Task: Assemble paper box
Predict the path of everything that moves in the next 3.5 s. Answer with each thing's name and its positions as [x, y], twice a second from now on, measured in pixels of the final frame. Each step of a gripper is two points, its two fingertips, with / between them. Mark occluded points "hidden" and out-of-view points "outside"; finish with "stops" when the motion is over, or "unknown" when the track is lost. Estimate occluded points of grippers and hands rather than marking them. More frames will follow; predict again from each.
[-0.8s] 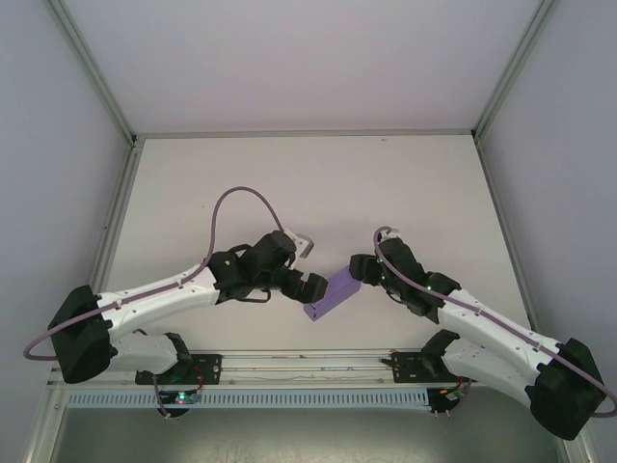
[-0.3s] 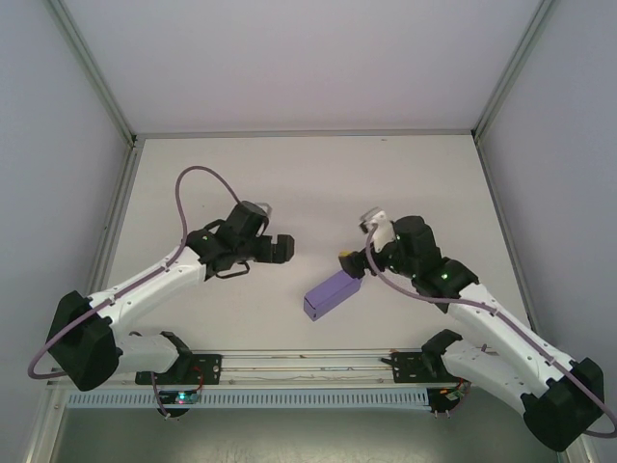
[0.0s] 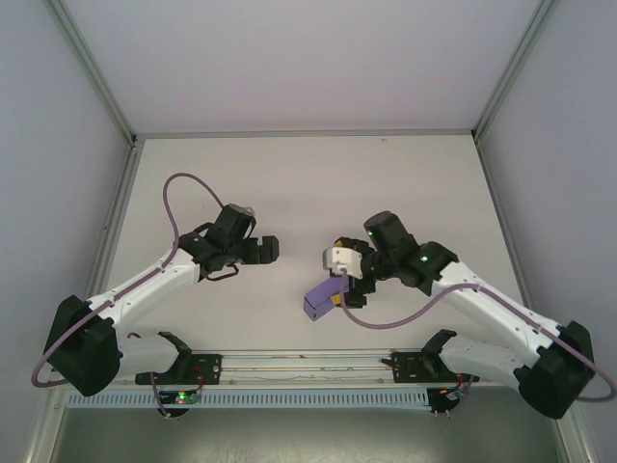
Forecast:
purple paper box: [332, 293] [332, 293] [330, 281] [325, 250] [319, 244] stops
robot's left gripper: [240, 249]/[273, 248] [237, 251]/[270, 250] [233, 251]/[266, 250] [225, 251]/[259, 249] [222, 257]/[255, 254] [221, 256]/[255, 254] [194, 234]/[230, 228] [169, 229]/[202, 223]
robot's right gripper: [331, 294]/[330, 255] [333, 304]/[324, 271] [329, 292]/[326, 276] [322, 247]/[325, 232] [312, 253]/[315, 228] [312, 279]/[315, 245] [367, 207]/[401, 193] [409, 215]/[443, 218]

